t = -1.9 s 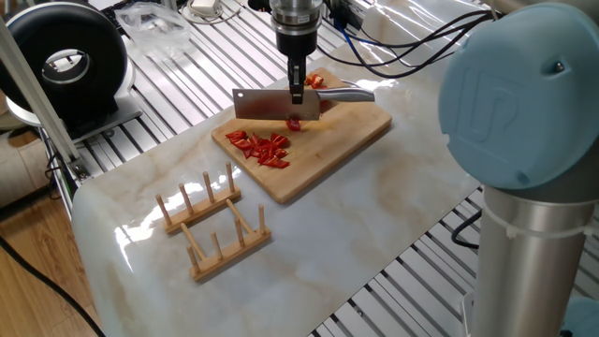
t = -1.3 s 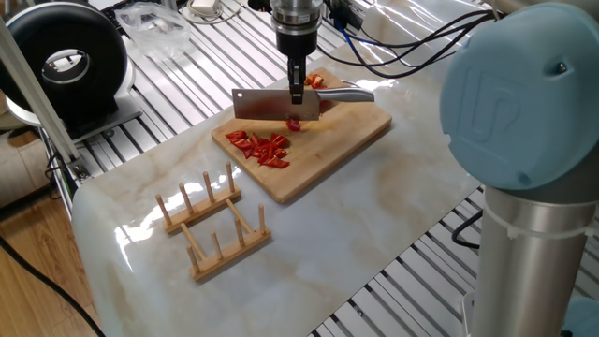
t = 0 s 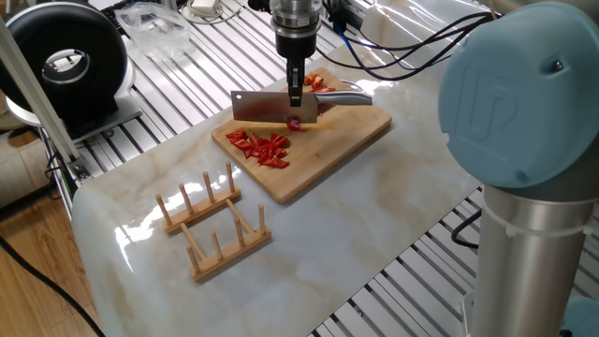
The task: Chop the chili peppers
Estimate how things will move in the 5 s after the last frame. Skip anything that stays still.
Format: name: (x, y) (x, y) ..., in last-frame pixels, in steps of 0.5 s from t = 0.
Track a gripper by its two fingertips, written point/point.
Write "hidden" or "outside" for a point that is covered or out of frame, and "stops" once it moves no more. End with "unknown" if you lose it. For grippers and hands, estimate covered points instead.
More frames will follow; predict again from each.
steel cleaver: (289, 105) (289, 106) (288, 107) (288, 107) (287, 106) (286, 105) (278, 104) (278, 103) (282, 99) (289, 91) (288, 95)
gripper: (295, 106)/(295, 105) (296, 106)/(296, 106) (294, 107)/(294, 107) (293, 107)/(293, 107) (290, 107)/(290, 107) (287, 108)/(287, 108) (281, 108)/(282, 107) (282, 106)/(282, 106) (283, 102)/(284, 102) (294, 92)/(294, 92) (294, 95)/(294, 95)

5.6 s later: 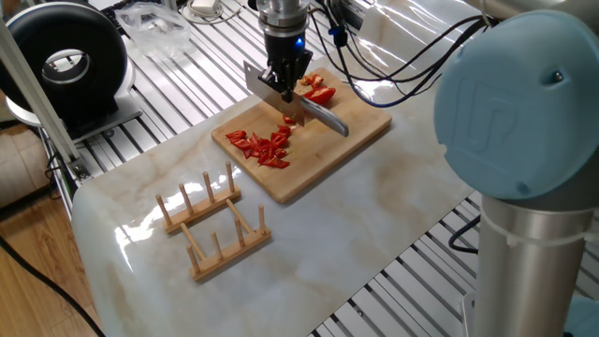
steel cleaver: (287, 98) (291, 97) (296, 98) (292, 101) (285, 105) (280, 108) (274, 112) (270, 110) (267, 103) (266, 92) (265, 81)
red chili slice: (285, 129) (285, 129) (285, 129) (284, 130) (284, 131) (281, 134) (276, 138) stops
red chili slice: (289, 119) (289, 119) (289, 119) (287, 120) (283, 123) (277, 126) (270, 130) stops
gripper: (287, 101)/(287, 101) (291, 98)/(292, 98) (295, 99)/(295, 99) (294, 104)/(295, 103) (287, 108)/(288, 107) (278, 113)/(278, 113) (272, 115)/(273, 115) (269, 114)/(269, 114) (269, 106)/(269, 106) (268, 96)/(269, 95) (269, 86)/(269, 85)

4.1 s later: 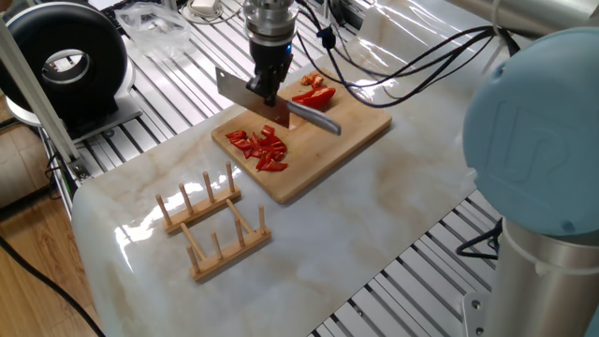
steel cleaver: (267, 101) (266, 90) (267, 81) (281, 83) (295, 87) (308, 93) (317, 88) (318, 85) stops
gripper: (269, 105)/(269, 105) (268, 94)/(268, 94) (270, 85)/(270, 85) (284, 87)/(285, 87) (298, 89)/(298, 89) (311, 96)/(311, 96) (327, 86)/(327, 86) (325, 79)/(326, 78) (321, 79)/(321, 78) (321, 82)/(321, 81) (323, 85)/(323, 84)

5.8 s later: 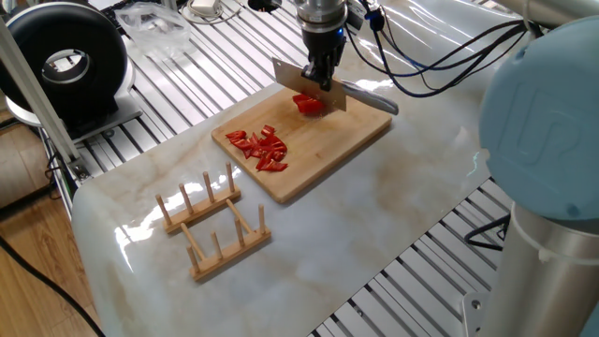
steel cleaver: (323, 88) (320, 92) (317, 95) (311, 97) (308, 95) (309, 89) (309, 85) (306, 86) (302, 88) (298, 90) (297, 92)
large red chili pepper: (313, 101) (307, 104) (303, 107) (298, 110) (296, 111) (298, 110) (299, 110) stops
gripper: (325, 90)/(326, 89) (322, 94)/(322, 93) (315, 99)/(316, 98) (310, 102)/(310, 101) (309, 98)/(310, 97) (312, 91)/(312, 91) (313, 88)/(313, 87) (307, 90)/(308, 90) (303, 91)/(303, 90) (298, 93)/(299, 92) (297, 95)/(297, 95)

